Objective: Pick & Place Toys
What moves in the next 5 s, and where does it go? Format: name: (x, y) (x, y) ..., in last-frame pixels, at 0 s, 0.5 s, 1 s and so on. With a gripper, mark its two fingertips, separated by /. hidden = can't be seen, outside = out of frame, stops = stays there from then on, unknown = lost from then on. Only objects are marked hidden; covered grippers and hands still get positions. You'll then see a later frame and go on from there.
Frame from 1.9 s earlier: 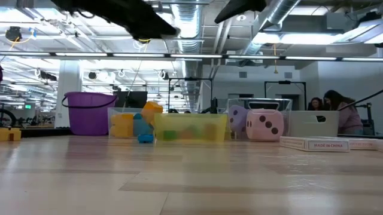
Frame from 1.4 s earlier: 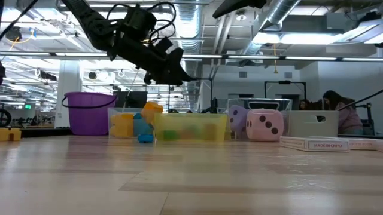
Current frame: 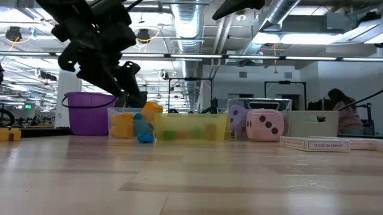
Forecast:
blue toy block: (145, 139) (145, 139) (144, 139) (142, 139) (141, 140) (141, 140) (138, 140) (135, 142) stops
robot's left gripper: (139, 97)/(121, 95) (148, 115)/(132, 116) (142, 135)/(128, 137) (140, 130)/(126, 116) (163, 112)/(142, 110) (154, 127)/(138, 132) (132, 140)/(124, 139) (133, 137)/(144, 118) (168, 106)/(158, 96) (146, 129)/(122, 133) (134, 140)/(107, 147)
robot's right gripper: outside/(213, 19) outside/(218, 29) (188, 11)/(219, 42) (188, 12)/(219, 44) (189, 8)/(219, 42) (190, 4)/(220, 40) (190, 4)/(220, 40) (189, 9)/(218, 42) (188, 11)/(216, 43) (188, 0)/(216, 37) (186, 0)/(217, 37)

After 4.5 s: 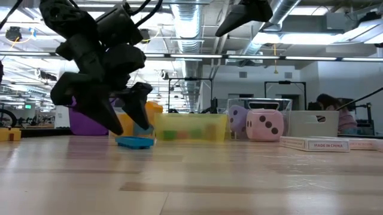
blue toy block: (135, 142) (134, 142) (133, 142) (132, 133) (131, 89) (131, 45) (127, 9) hidden hidden hidden hidden
robot's left gripper: (146, 129)/(122, 133) (134, 140)/(107, 147) (125, 146)/(99, 150) (119, 149)/(100, 148) (116, 145)/(105, 144) (133, 76)/(127, 66) (116, 23)/(108, 4) outside outside stops
robot's right gripper: (188, 0)/(216, 37) (186, 0)/(217, 37) (186, 1)/(217, 38) (186, 1)/(217, 38) (187, 4)/(216, 39) outside/(190, 21) outside outside outside outside outside

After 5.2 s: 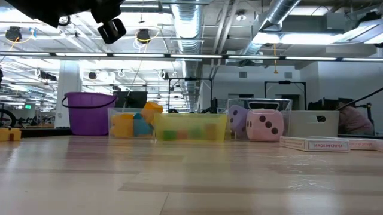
blue toy block: hidden hidden hidden hidden hidden hidden (135, 0) (180, 32) (190, 87) (189, 133) (189, 133)
robot's left gripper: outside outside outside outside outside outside outside (148, 13)/outside (153, 26)/(151, 4) (152, 20)/outside (102, 79)/(100, 63)
robot's right gripper: outside outside outside outside outside outside outside (184, 24)/(187, 28) (202, 60)/(207, 63) (181, 46)/(192, 55) outside/(164, 8)

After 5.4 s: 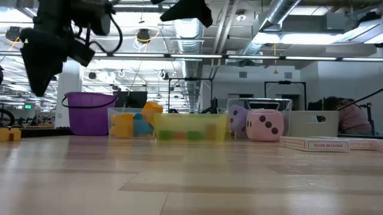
yellow toy block: (9, 134) (9, 134) (9, 134) (9, 134) (9, 134) (7, 135) (5, 135) (3, 136) (23, 128) (77, 109) (131, 90)
robot's left gripper: (40, 96)/(37, 93) (25, 110)/(15, 113) (14, 118)/outside (20, 122)/(7, 127) (6, 128)/outside (5, 132)/outside (5, 136)/outside (1, 135)/outside (19, 128)/(12, 130) (105, 92)/(105, 86) (168, 30)/(169, 20)
robot's right gripper: (152, 2)/(160, 18) (145, 14)/(154, 29) (141, 10)/(150, 26) (141, 10)/(150, 26) (141, 5)/(150, 23) (140, 3)/(149, 21) (140, 3)/(149, 21) (141, 5)/(150, 23) (141, 1)/(150, 20) outside outside

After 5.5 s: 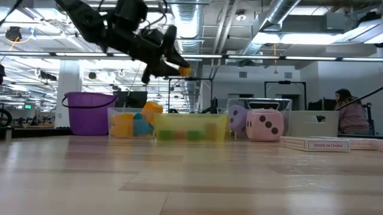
yellow toy block: (185, 71) (210, 122) (215, 132) stops
robot's left gripper: (184, 71)/(189, 64) (186, 73)/(194, 58) (196, 45)/(198, 20) (198, 33)/(198, 4) stops
robot's right gripper: outside outside outside (239, 5)/(255, 12) (304, 71)/(332, 73) (272, 34)/(299, 45) (302, 42)/(322, 53) (286, 57)/(297, 79) (293, 115)/(311, 121) (292, 125)/(328, 135) (285, 129)/(333, 140)

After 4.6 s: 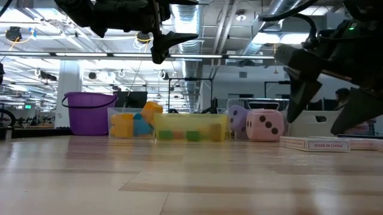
white playing card box: (315, 144) (316, 144) (318, 144) (319, 144) (320, 144) (320, 144) (320, 144) (317, 144) (317, 144) (312, 143) (304, 133)
robot's left gripper: (198, 33)/(197, 1) (197, 33)/(197, 1) (197, 33)/(197, 1) (197, 33)/(197, 1) (197, 33)/(197, 1) (197, 35)/(197, 3) (197, 35)/(197, 3) (196, 35)/(197, 3) (196, 35)/(197, 3) (196, 35)/(197, 3) (199, 26)/outside
robot's right gripper: (289, 122)/(330, 134) (287, 130)/(335, 141) (290, 131)/(339, 139) (297, 130)/(341, 132) (300, 138)/(343, 137) (303, 138)/(345, 136) (317, 151)/(361, 148) (303, 151)/(345, 149) (296, 150)/(339, 148) (296, 150)/(334, 149) (291, 139)/(325, 141)

